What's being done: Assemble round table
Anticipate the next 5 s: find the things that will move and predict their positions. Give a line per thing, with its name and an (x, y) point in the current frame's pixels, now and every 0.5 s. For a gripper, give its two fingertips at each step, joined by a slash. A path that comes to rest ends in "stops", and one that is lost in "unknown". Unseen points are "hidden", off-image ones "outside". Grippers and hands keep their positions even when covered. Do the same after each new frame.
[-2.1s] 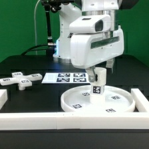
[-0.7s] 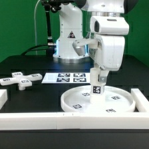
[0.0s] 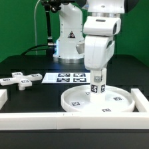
gripper: (99, 82)/(101, 77) (97, 81)/(104, 78) (91, 80)/(106, 79) (90, 80)/(106, 80) (90, 79)/(103, 80) (92, 78)/(101, 81) (95, 78)/(96, 82) (100, 78)/(94, 83) (101, 69)/(102, 75) (100, 69)/(102, 74) (75, 66)/(84, 69)

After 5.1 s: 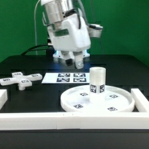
gripper: (70, 66)/(79, 68) (67, 67)/(75, 69) (42, 71)/(62, 69) (33, 71)/(52, 70) (20, 71)/(40, 72) (16, 71)/(36, 72) (12, 72)/(31, 73) (12, 73)/(31, 74) (12, 75)/(31, 76) (12, 76)/(31, 77) (12, 78)/(31, 79)

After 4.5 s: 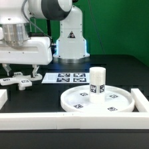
white cross-shaped table base: (21, 80) (21, 80) (22, 80) (22, 79) (36, 76) (66, 64) (67, 62) (86, 47) (94, 48) (97, 53) (98, 57)
gripper: (12, 76)/(31, 77) (12, 78)/(31, 79) (12, 79)/(31, 81) (15, 80)/(28, 80) (28, 76)/(41, 77) (59, 63)/(73, 63) (59, 63)/(73, 62) (79, 48)/(94, 46) (85, 48)/(101, 46) (91, 55)/(109, 53) (88, 58)/(106, 56)

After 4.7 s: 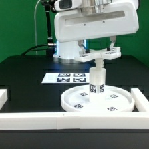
white cross-shaped table base: (98, 56) (98, 58) (98, 61) (98, 64) (97, 64) (97, 64) (98, 64) (99, 65) (99, 65) stops
gripper: (90, 56)/(108, 54) (87, 60)/(104, 58) (89, 64)/(106, 62) (88, 64)/(106, 62) (88, 64)/(106, 62) (90, 64)/(106, 63) (92, 63)/(103, 65) (95, 63)/(101, 65) (96, 57)/(108, 61) (95, 56)/(111, 58) (91, 55)/(116, 53)

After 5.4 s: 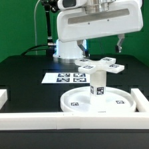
white cross-shaped table base: (99, 66) (99, 66) (99, 66) (99, 66) (99, 66) (99, 67) (100, 67) (100, 67) (99, 67) (96, 67) (96, 67)
gripper: (89, 57)/(115, 53) (90, 59)/(110, 54) (93, 60)/(104, 54) (98, 61)/(98, 55) (99, 66)/(96, 59) (100, 67)/(97, 60) (100, 68)/(97, 61) (100, 70)/(98, 63) (99, 69)/(97, 64) (93, 69)/(98, 64) (89, 68)/(101, 65)

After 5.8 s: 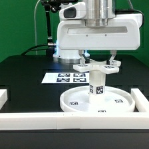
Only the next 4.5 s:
gripper: (89, 67)/(106, 67) (91, 67)/(107, 68) (94, 66)/(104, 69) (98, 66)/(99, 70) (101, 67)/(95, 70) (103, 57)/(98, 62) (101, 58)/(104, 63) (97, 58)/(115, 59) (92, 59)/(117, 57) (90, 61)/(114, 56)

